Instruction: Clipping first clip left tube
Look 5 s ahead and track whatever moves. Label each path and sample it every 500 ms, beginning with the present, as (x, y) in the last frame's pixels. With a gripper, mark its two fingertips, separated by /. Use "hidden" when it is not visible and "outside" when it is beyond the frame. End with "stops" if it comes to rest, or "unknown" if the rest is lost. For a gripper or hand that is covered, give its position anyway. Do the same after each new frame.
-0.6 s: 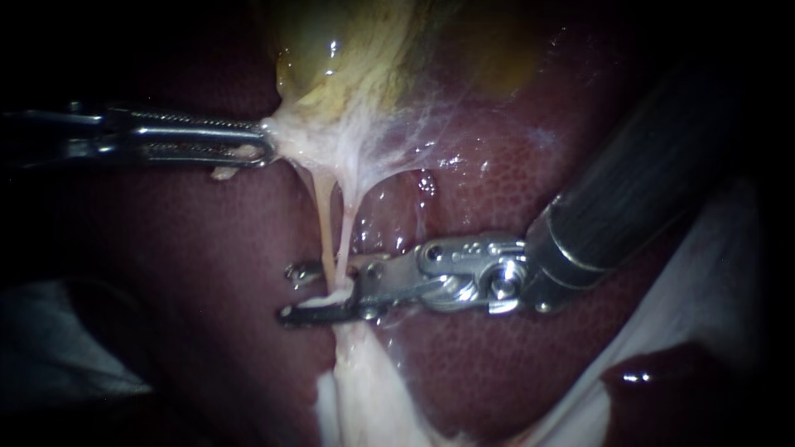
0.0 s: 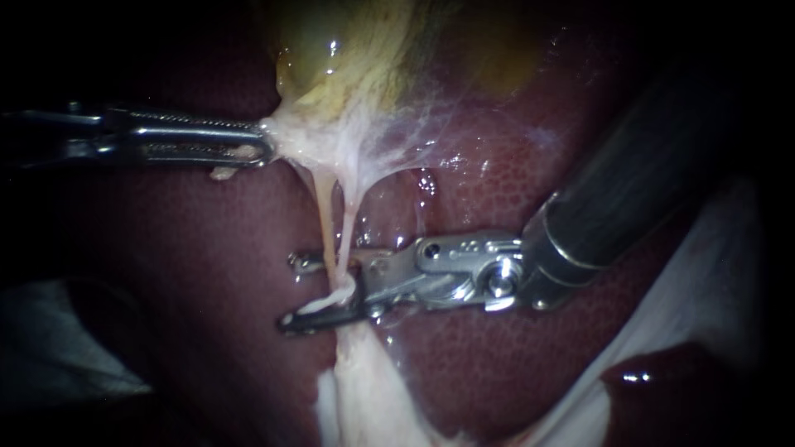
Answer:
white surgical clip: (328, 288) (378, 278) (427, 267) (431, 268) (403, 276) (382, 280) (378, 276) (348, 286) (336, 303) (324, 320) (317, 330)
right gripper: (292, 260)/(282, 327) (340, 249)/(332, 316) (388, 239)/(382, 306) (391, 240)/(386, 307) (363, 249)/(359, 317) (342, 254)/(337, 322) (340, 250)/(333, 314) (305, 262)/(303, 324) (292, 287)/(291, 332) (278, 313)/(278, 339) (270, 328)/(271, 344)

